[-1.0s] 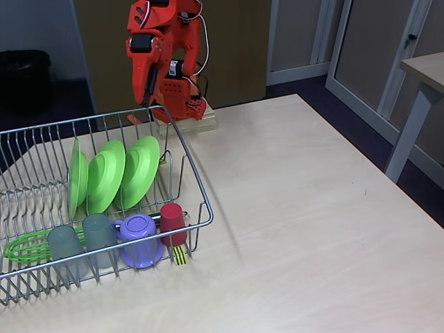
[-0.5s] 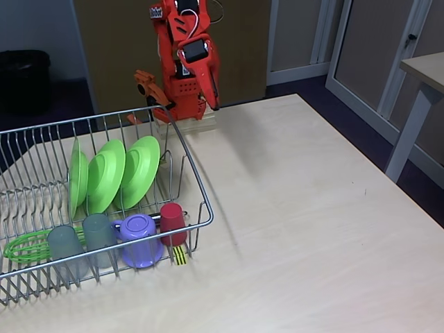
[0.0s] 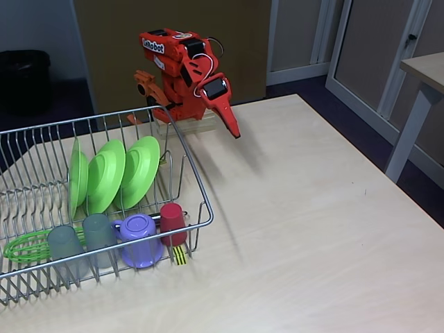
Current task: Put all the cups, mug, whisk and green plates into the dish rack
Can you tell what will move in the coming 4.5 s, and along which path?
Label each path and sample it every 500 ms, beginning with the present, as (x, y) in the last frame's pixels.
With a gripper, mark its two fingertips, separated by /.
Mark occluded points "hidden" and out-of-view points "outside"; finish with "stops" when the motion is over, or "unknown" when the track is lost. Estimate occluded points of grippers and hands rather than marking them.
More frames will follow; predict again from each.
gripper: (240, 138)/(240, 138) (227, 143)/(227, 143) stops

